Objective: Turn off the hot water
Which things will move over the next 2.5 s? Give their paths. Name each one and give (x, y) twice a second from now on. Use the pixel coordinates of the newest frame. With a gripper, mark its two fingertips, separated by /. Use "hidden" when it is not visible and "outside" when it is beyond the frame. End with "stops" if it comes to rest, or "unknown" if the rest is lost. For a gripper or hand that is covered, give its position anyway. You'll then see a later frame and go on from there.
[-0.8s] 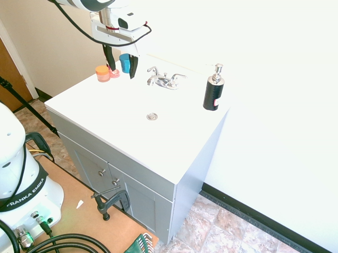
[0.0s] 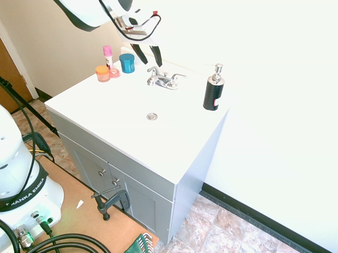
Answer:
black two-finger robot gripper: (146, 64)/(160, 67) (150, 69)/(163, 70) (149, 71)/(162, 72) (148, 71)/(160, 72) stops

